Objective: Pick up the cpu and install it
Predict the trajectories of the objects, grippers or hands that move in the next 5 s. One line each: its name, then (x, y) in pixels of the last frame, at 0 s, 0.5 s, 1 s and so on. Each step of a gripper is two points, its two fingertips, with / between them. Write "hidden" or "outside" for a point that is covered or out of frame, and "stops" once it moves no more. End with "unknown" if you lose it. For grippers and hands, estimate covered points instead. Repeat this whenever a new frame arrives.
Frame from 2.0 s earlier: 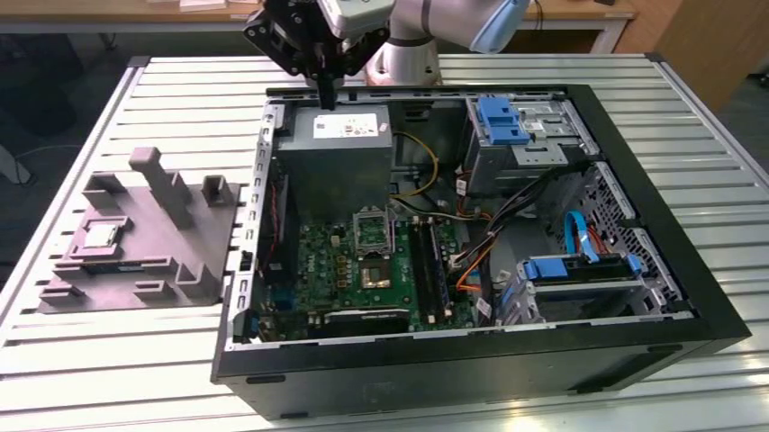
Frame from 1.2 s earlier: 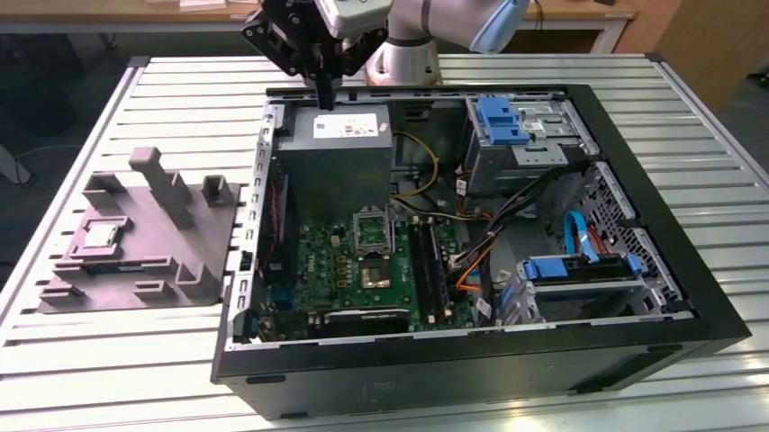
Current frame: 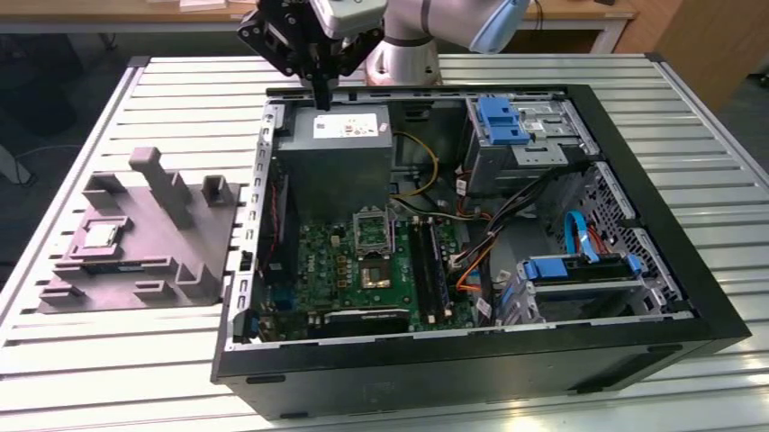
gripper: (327, 109)/(327, 109) (326, 109)/(325, 109) (324, 110)/(324, 110) (323, 110)/(323, 110) (322, 110)/(321, 110) (320, 110)/(320, 110) (319, 110)/(318, 110) (318, 110)/(318, 110) (313, 111)/(313, 111) stops

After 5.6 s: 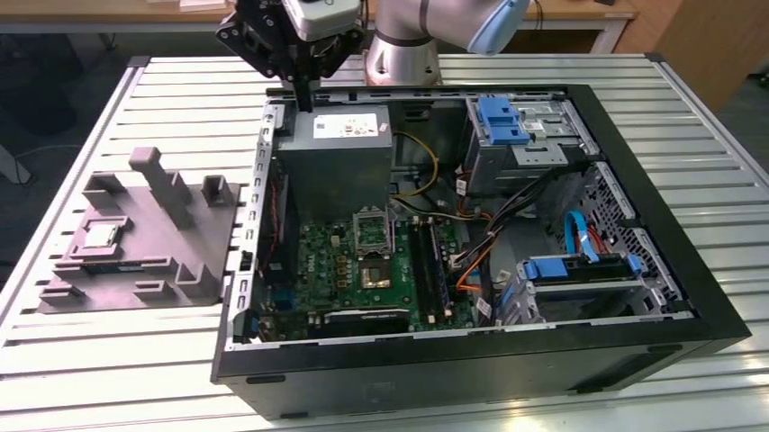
gripper: (310, 111)/(309, 111) (309, 111)/(308, 111) (307, 111)/(306, 111) (302, 112)/(301, 112) (300, 112)/(299, 112) (298, 112)/(298, 112) (297, 112)/(296, 112) stops

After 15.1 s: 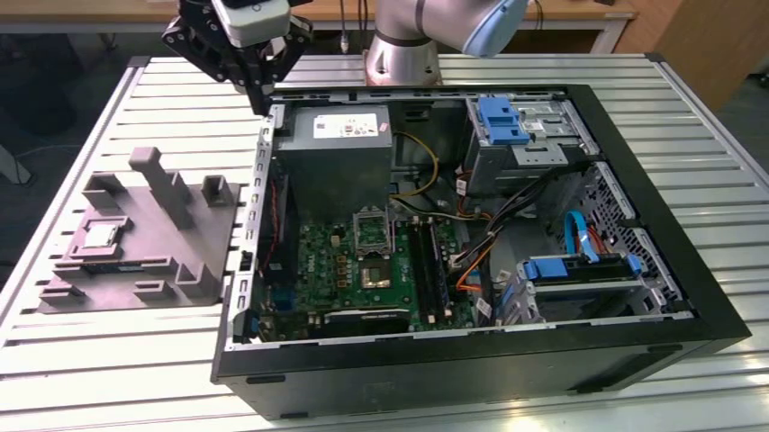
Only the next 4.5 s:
gripper: (266, 116)/(266, 116) (264, 116)/(264, 116) (261, 116)/(261, 116) (257, 116)/(256, 116) (254, 116)/(253, 116) (250, 116)/(250, 116) (248, 116)/(247, 116) stops

